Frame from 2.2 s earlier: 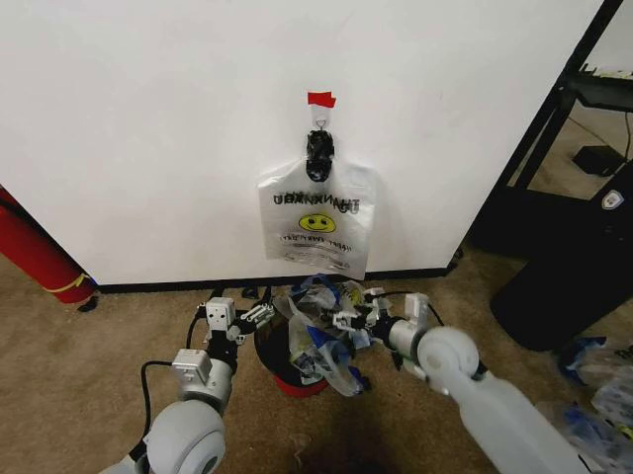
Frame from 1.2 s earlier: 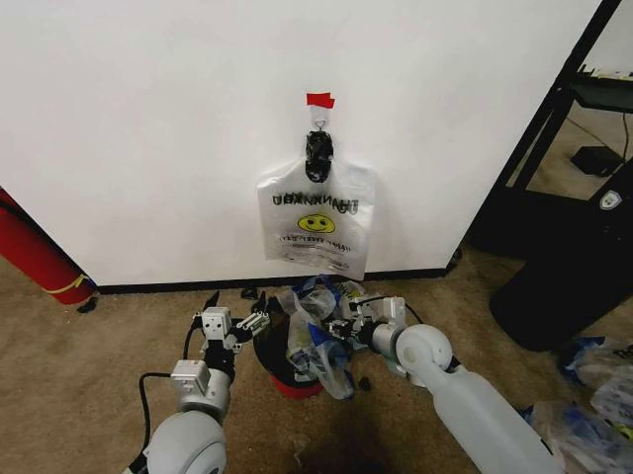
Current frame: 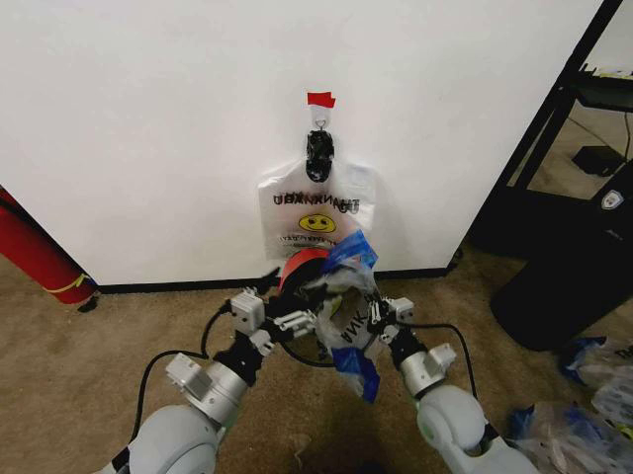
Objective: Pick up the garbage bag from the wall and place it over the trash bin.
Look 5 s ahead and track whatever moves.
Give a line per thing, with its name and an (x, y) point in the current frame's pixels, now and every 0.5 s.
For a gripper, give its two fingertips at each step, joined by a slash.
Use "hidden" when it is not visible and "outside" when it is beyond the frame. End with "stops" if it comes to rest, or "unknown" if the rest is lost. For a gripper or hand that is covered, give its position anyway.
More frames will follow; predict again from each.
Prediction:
clear plastic bag with blue handles: (346, 312) (341, 321) (337, 330) (334, 333) (328, 334) (322, 329) (325, 326) (332, 327) (339, 325) (341, 315) (337, 316)
red and black trash bin: (319, 307) (315, 312) (310, 315) (309, 316) (305, 320) (299, 324) (304, 321) (315, 318) (321, 311) (324, 303) (320, 304)
robot's left gripper: (278, 269)/(321, 283) (299, 269)/(336, 302) (298, 270)/(321, 287) (302, 273)/(306, 275) (293, 262)/(293, 262) (283, 255)/(284, 256) (279, 252)/(284, 257) (260, 246)/(279, 268) (278, 283)/(319, 308) (286, 315)/(324, 340) (300, 327)/(320, 340)
robot's right gripper: (363, 283)/(363, 283) (359, 294)/(358, 294) (351, 292)/(350, 292) (349, 294)/(349, 294) (347, 296)/(347, 296) (337, 297)/(337, 297) (348, 295)/(348, 295) (355, 297)/(355, 297) (365, 298)/(365, 298) (369, 289)/(369, 289) (365, 290)/(365, 290)

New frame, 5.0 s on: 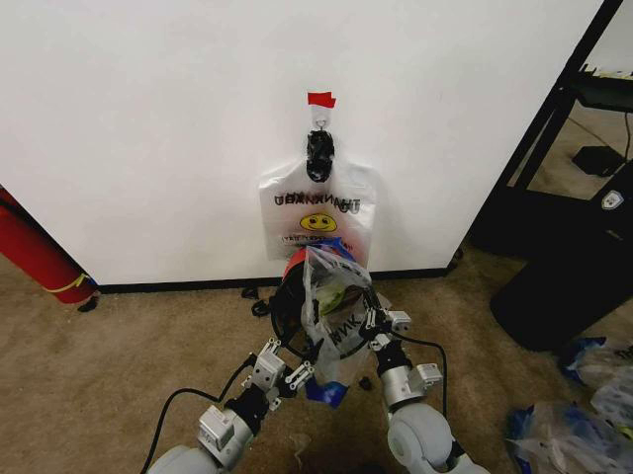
clear plastic bag with blue handles: (337, 316) (333, 315) (331, 311) (332, 309) (329, 312) (324, 311) (323, 315) (323, 323) (324, 331) (322, 339) (319, 346)
red and black trash bin: (320, 304) (323, 304) (332, 302) (337, 305) (329, 309) (323, 311) (322, 315) (322, 321) (323, 327) (320, 331) (314, 335)
robot's left gripper: (300, 327)/(320, 340) (301, 328)/(301, 328) (285, 322)/(285, 322) (275, 325)/(275, 326) (285, 327)/(285, 327) (272, 320)/(272, 320) (266, 313)/(266, 313) (271, 327)/(283, 347) (244, 288)/(271, 321) (276, 281)/(300, 319) (286, 296)/(308, 322)
robot's right gripper: (365, 290)/(365, 290) (367, 289)/(367, 288) (375, 286)/(375, 286) (378, 292)/(378, 292) (369, 296)/(369, 296) (361, 297)/(361, 297) (364, 296)/(364, 296) (376, 291)/(376, 291) (373, 297)/(373, 297) (357, 310)/(357, 310) (350, 310)/(349, 310)

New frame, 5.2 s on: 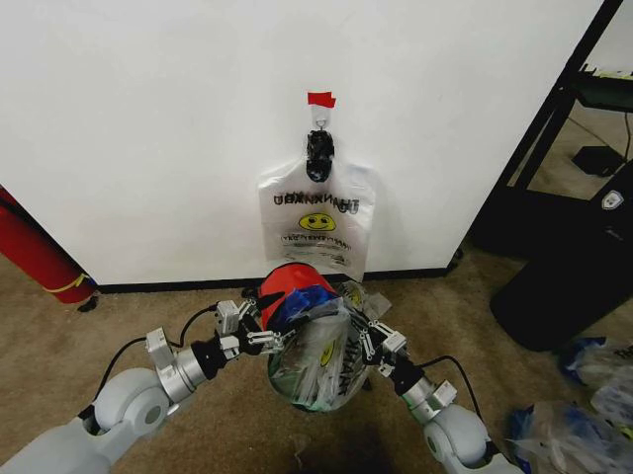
clear plastic bag with blue handles: (318, 350) (318, 346) (315, 348) (301, 356) (299, 355) (314, 340) (315, 330) (304, 331) (292, 334) (287, 338) (285, 341)
red and black trash bin: (312, 337) (313, 332) (311, 333) (294, 342) (298, 342) (318, 333) (318, 324) (306, 325) (293, 326) (288, 329) (286, 331)
robot's left gripper: (283, 294)/(304, 316) (287, 295)/(295, 303) (283, 289)/(283, 289) (274, 284)/(274, 284) (260, 272)/(264, 275) (263, 264)/(287, 278) (320, 329)/(328, 335) (308, 335)/(308, 335) (292, 327)/(292, 327) (286, 324)/(286, 324) (284, 317)/(285, 317)
robot's right gripper: (349, 309)/(349, 309) (350, 306)/(350, 306) (351, 308)/(351, 308) (340, 314)/(340, 314) (344, 315)/(344, 315) (360, 317)/(360, 317) (363, 310)/(363, 310) (351, 310)/(351, 310) (337, 314)/(337, 314) (332, 317)/(331, 317) (328, 323)/(328, 323)

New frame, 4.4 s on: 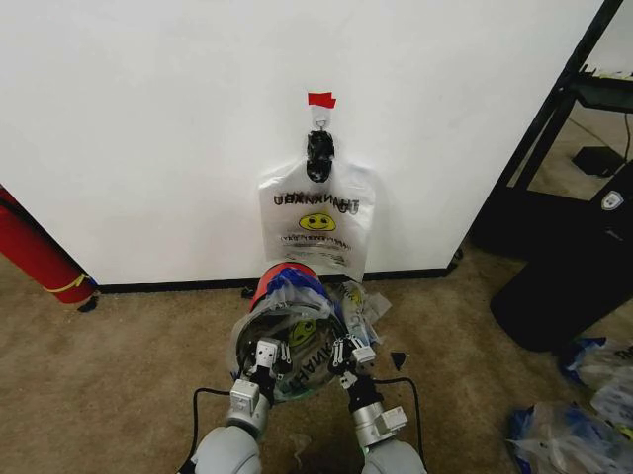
robot's left gripper: (287, 324)/(287, 324) (283, 317)/(284, 317) (287, 317)/(287, 317) (295, 328)/(295, 328) (297, 312)/(298, 312) (310, 310)/(310, 310) (295, 307)/(296, 307) (309, 316)/(309, 316) (303, 319)/(303, 319) (297, 309)/(297, 309) (288, 300)/(288, 300)
robot's right gripper: (332, 317)/(332, 317) (329, 322)/(329, 322) (326, 326)/(326, 326) (325, 326)/(325, 326) (324, 325)/(324, 325) (321, 326)/(321, 326) (324, 326)/(323, 326) (324, 323)/(324, 324) stops

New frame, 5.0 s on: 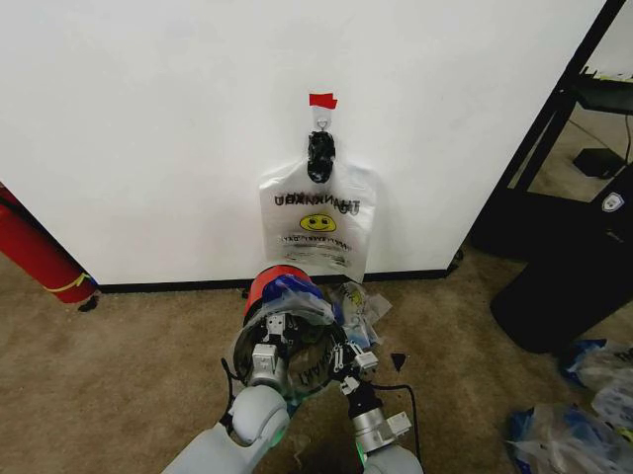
clear plastic bag with blue handles: (288, 342) (290, 345) (309, 342) (318, 329) (327, 316) (326, 314) (323, 311) (319, 310) (311, 309) stops
red and black trash bin: (288, 332) (290, 334) (310, 335) (318, 322) (327, 309) (326, 307) (325, 304) (322, 305) (314, 308) (311, 309) (307, 310)
robot's left gripper: (288, 300)/(288, 300) (302, 320)/(302, 320) (312, 309)/(312, 309) (271, 304)/(275, 306) (252, 326)/(277, 337) (253, 339)/(279, 349) (263, 351)/(267, 352) (259, 345)/(259, 346) (250, 331)/(250, 331) (263, 338)/(263, 338) (251, 331)/(258, 333)
robot's right gripper: (328, 323)/(328, 323) (332, 326)/(332, 326) (349, 313)/(349, 313) (361, 305)/(361, 305) (375, 295)/(375, 295) (372, 293)/(372, 293) (373, 290)/(373, 290) (369, 290)/(369, 290) (360, 299)/(360, 299) (352, 296)/(352, 296) (350, 297)/(350, 297)

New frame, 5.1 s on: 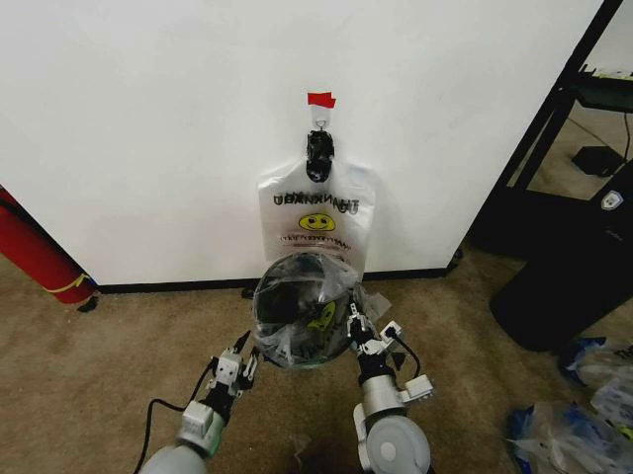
clear plastic bag with blue handles: (308, 311) (315, 317) (320, 335) (320, 347) (328, 360) (331, 363) (330, 364) (331, 361) (331, 360) (328, 363) (342, 362)
red and black trash bin: (307, 310) (314, 315) (319, 335) (320, 347) (327, 357) (330, 359) (329, 359) (330, 357) (330, 356) (327, 358) (340, 358)
robot's left gripper: (250, 333)/(261, 337) (240, 325)/(270, 345) (191, 306)/(230, 317) (196, 311)/(235, 322) (198, 313)/(237, 324) (200, 315)/(239, 326) (202, 317)/(240, 329) (202, 319)/(241, 331) (204, 321)/(242, 333) stops
robot's right gripper: (352, 297)/(352, 297) (362, 299)/(362, 299) (363, 319)/(363, 319) (363, 327)/(363, 327) (368, 338)/(367, 338) (370, 342)/(370, 342) (372, 343)/(372, 343) (366, 337)/(366, 337) (373, 334)/(373, 334) (369, 334)/(369, 334) (383, 345)/(383, 345)

